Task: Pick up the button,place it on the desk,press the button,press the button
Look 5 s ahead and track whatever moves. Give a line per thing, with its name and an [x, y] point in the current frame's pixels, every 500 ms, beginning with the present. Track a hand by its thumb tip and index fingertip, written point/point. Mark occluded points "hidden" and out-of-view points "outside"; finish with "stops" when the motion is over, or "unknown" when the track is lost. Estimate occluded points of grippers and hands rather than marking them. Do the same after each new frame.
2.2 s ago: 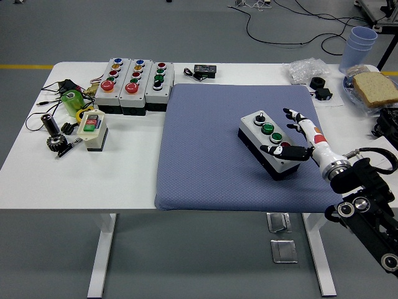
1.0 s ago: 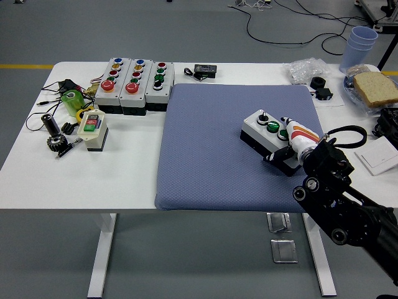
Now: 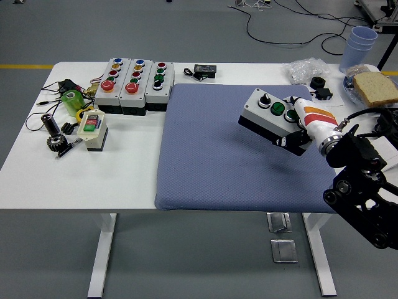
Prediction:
grey button box with green and red buttons: [276, 122] [243, 144] [244, 155] [247, 160] [249, 162] stops
white and black robot hand: [274, 143]/[285, 100] [249, 165]/[238, 122] [252, 174]/[237, 133] [254, 179]/[239, 138] [254, 181]/[241, 141] [254, 182]/[238, 141] [250, 178]/[234, 133] [253, 163]/[243, 116] [266, 151]/[264, 113] [270, 163]/[271, 140] [272, 172]/[274, 151]

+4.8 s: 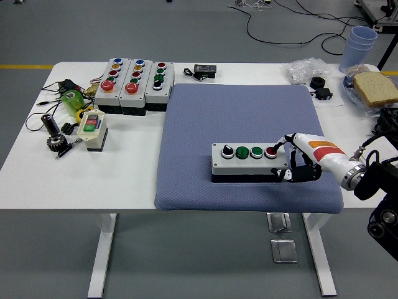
white and black robot hand: [272, 170]/[274, 149] [272, 174]/[275, 153] [269, 165]/[271, 144] [260, 169]/[261, 148] [255, 175]/[258, 152] [260, 151]/[264, 130] [287, 114]/[294, 93] [339, 112]/[334, 92] [355, 123]/[343, 106] [354, 127]/[341, 110] [353, 128]/[339, 111]

